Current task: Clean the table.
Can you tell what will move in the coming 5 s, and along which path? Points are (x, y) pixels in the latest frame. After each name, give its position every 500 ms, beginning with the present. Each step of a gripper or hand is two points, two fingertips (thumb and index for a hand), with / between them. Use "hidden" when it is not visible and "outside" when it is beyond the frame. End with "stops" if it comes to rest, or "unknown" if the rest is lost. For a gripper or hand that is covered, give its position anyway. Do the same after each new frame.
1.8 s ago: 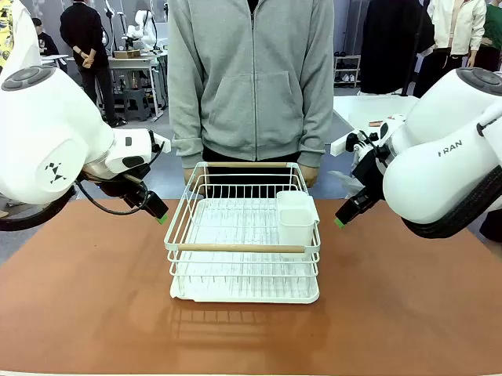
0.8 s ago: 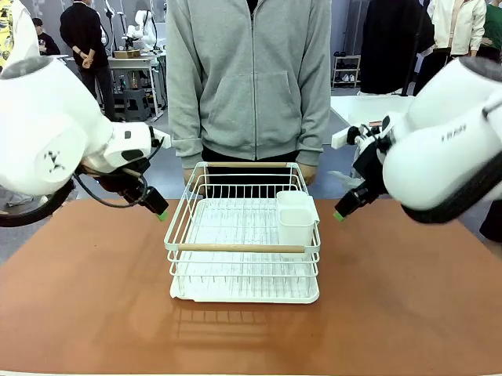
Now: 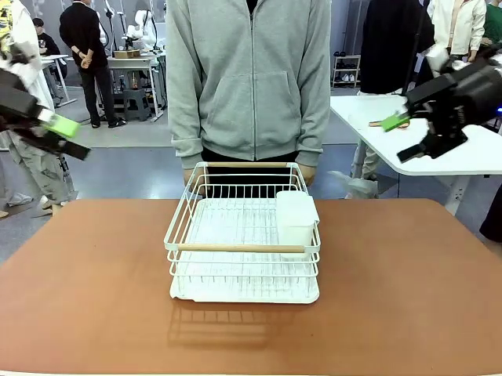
pink-handled lint roller: (390, 122) (390, 122) (390, 122) (390, 122) (390, 122) (393, 120) (397, 117) (402, 113) (373, 108) (321, 100) (282, 95)
hand on the left: (203, 188)/(199, 196) (204, 188)/(201, 196) (206, 189)/(203, 197) (225, 190)/(220, 198) (243, 191)/(238, 199) (257, 188)/(252, 196) (268, 183)/(263, 192) (279, 178)/(275, 187) (279, 153)/(277, 163) (270, 115)/(274, 124) (259, 91)/(267, 101)
hand on the right: (298, 180)/(302, 188) (299, 180)/(303, 188) (300, 180)/(304, 187) (322, 161)/(327, 166) (344, 141)/(350, 145) (362, 128)/(367, 132) (378, 119)/(381, 125) (394, 109)/(394, 117) (372, 100)/(369, 110) (326, 91)/(320, 104) (290, 86)/(281, 100)
robot's left gripper: (80, 136)/(92, 156) outside/(4, 159) outside outside stops
robot's right gripper: (400, 159)/(386, 128) (489, 165)/(490, 118) outside outside outside stops

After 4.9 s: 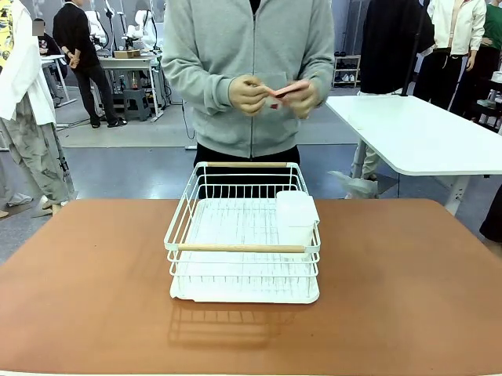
pink-handled lint roller: (280, 94) (292, 99) (370, 112) (402, 142) (405, 144) (401, 143) (396, 143) (394, 144) (397, 147) (400, 149) (401, 150)
hand on the left: (264, 85)/(271, 93) (240, 114)/(252, 131) (198, 185)/(195, 193) (196, 181)/(193, 190) (191, 183)/(187, 191) (187, 187)/(183, 196) stops
hand on the right: (289, 84)/(280, 99) (293, 93)/(283, 107) (366, 107)/(359, 119) (402, 133)/(393, 147) (407, 135)/(397, 150) (403, 133)/(394, 149) (398, 133)/(388, 148) (396, 134)/(386, 149) (399, 137)/(389, 152) (402, 140)/(392, 155) (403, 141)/(394, 155)
robot's right gripper: outside outside outside outside outside outside outside/(485, 103) (471, 154)/(452, 109) (447, 155)/(429, 111) (439, 158)/(423, 116) (435, 161)/(419, 119)

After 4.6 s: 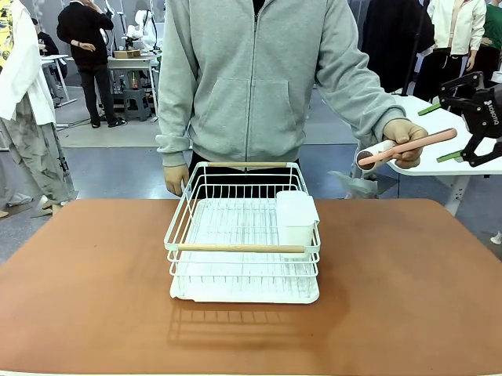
white wire dish rack: (243, 235) (243, 235) (243, 235) (243, 235) (243, 235) (243, 235) (243, 235) (243, 235) (244, 223) (247, 193) (250, 164)
hand on the left: (187, 186)/(181, 196) (187, 186)/(181, 196) (187, 186)/(181, 196) (187, 186)/(181, 196) (187, 186)/(182, 196) (188, 186)/(183, 196) (189, 187)/(184, 196) (186, 188)/(182, 198) (184, 179)/(182, 190) (192, 157)/(188, 171) (200, 134)/(194, 151)
hand on the right: (402, 141)/(393, 155) (403, 141)/(394, 155) (404, 142)/(395, 156) (404, 141)/(396, 155) (407, 140)/(397, 154) (382, 159)/(382, 174) (338, 175)/(343, 186) (304, 183)/(308, 192) (312, 183)/(317, 194) (314, 159)/(318, 174) (317, 135)/(319, 153)
robot's right gripper: (438, 158)/(422, 116) (435, 161)/(418, 120) (431, 158)/(417, 123) (424, 147)/(419, 133) (423, 146)/(420, 137) stops

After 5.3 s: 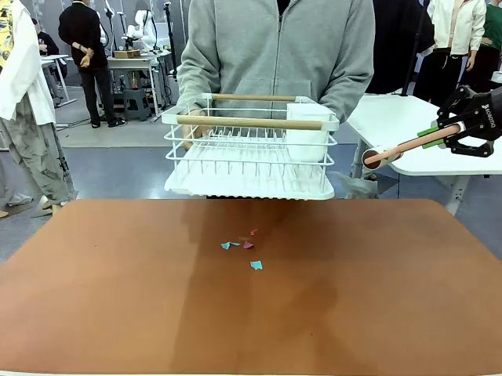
white wire dish rack: (250, 148) (253, 152) (258, 143) (233, 122) (222, 108) (226, 105) (239, 107) (242, 108) (245, 107) stops
pink-handled lint roller: (405, 148) (405, 148) (405, 148) (406, 147) (398, 158) (377, 178) (369, 188) (362, 196) (343, 212) (323, 226) (308, 236)
hand on the left: (206, 119)/(198, 140) (211, 124)/(202, 143) (216, 116)/(208, 136) (195, 102)/(190, 118) (189, 96)/(184, 109) (198, 96)/(192, 109) (212, 96)/(205, 110) (215, 94)/(209, 109) (215, 93)/(209, 107) stops
hand on the right: (318, 121)/(321, 139) (319, 127)/(321, 145) (317, 125)/(318, 142) (280, 106)/(281, 121) (264, 97)/(265, 111) (270, 96)/(271, 111) (282, 97)/(284, 112) (286, 97)/(287, 112) (287, 96)/(288, 111) stops
robot's right gripper: (424, 146)/(421, 136) (424, 146)/(421, 136) (424, 146)/(421, 136) (424, 145)/(421, 136) (425, 146)/(417, 138) (391, 171)/(384, 166) (387, 174)/(381, 169) (385, 178)/(378, 173) (359, 199)/(353, 194) (334, 210)/(333, 209) (325, 222)/(319, 218)

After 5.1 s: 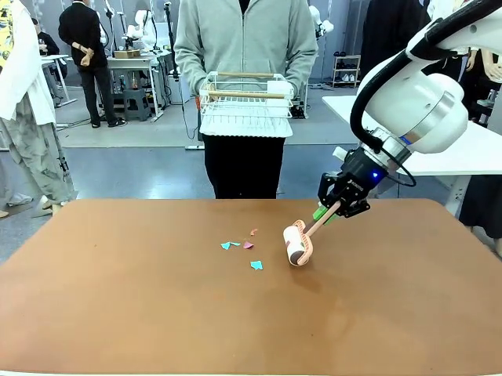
pink-handled lint roller: (307, 237) (294, 241) (279, 243) (253, 245) (226, 246) (204, 246) (206, 236) (250, 204) (312, 198) (359, 194) (356, 193)
large blue paper scrap: (256, 265) (256, 265) (256, 265) hidden (212, 251) hidden hidden hidden hidden hidden hidden
small blue paper scrap: (229, 245) (229, 245) (229, 245) (229, 245) hidden (195, 232) (192, 223) (230, 198) (290, 195) (337, 192) (336, 190)
pink paper scrap: (248, 245) (248, 245) (248, 245) hidden (219, 233) hidden hidden hidden hidden hidden hidden
robot's right gripper: (323, 223)/(316, 219) (313, 230)/(306, 226) (294, 232)/(288, 228) (269, 235)/(263, 230) (242, 238)/(236, 233) (221, 238)/(215, 233) (217, 226)/(211, 222) (266, 191)/(259, 185) (354, 181)/(347, 176) (376, 177)/(369, 174) (371, 181)/(364, 178)

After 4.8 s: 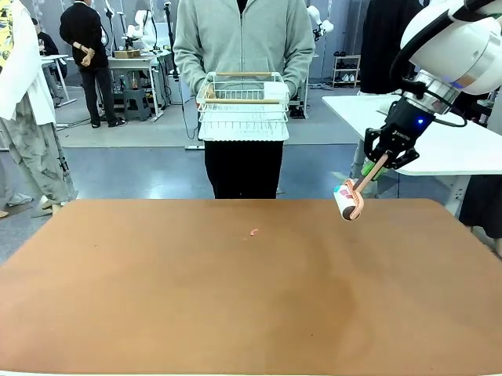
pink-handled lint roller: (356, 192) (355, 195) (340, 201) (325, 206) (305, 214) (291, 219) (273, 222) (244, 224) (217, 225) (204, 225) (210, 205)
large blue paper scrap: hidden hidden hidden hidden hidden hidden (268, 227) hidden (199, 231) hidden hidden
small blue paper scrap: (336, 189) (336, 191) (322, 197) (308, 203) (289, 209) hidden hidden hidden hidden hidden hidden
pink paper scrap: hidden hidden hidden hidden hidden hidden (271, 212) hidden (206, 215) hidden hidden
small orange paper scrap: (253, 232) (253, 232) (253, 232) (253, 232) (253, 232) (253, 232) (250, 230) (232, 219) hidden hidden hidden
robot's right gripper: (372, 178)/(365, 174) (371, 181)/(364, 177) (369, 183)/(362, 180) (343, 193)/(336, 189) (319, 203)/(312, 199) (306, 208)/(301, 204) (288, 211)/(282, 207) (260, 215)/(254, 210) (234, 216)/(229, 212) (221, 215)/(215, 211) (226, 198)/(220, 194)

